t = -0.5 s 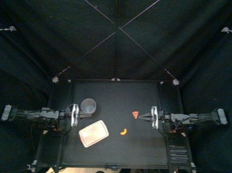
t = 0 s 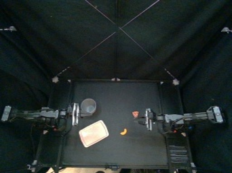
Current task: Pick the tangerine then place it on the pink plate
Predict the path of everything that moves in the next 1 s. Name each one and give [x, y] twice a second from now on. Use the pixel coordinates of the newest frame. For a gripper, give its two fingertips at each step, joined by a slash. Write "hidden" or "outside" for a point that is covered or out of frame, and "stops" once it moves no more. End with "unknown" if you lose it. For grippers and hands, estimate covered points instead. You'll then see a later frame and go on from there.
right gripper: [134, 120]/[134, 121] [130, 120]/[131, 131] [125, 125]/[128, 136]

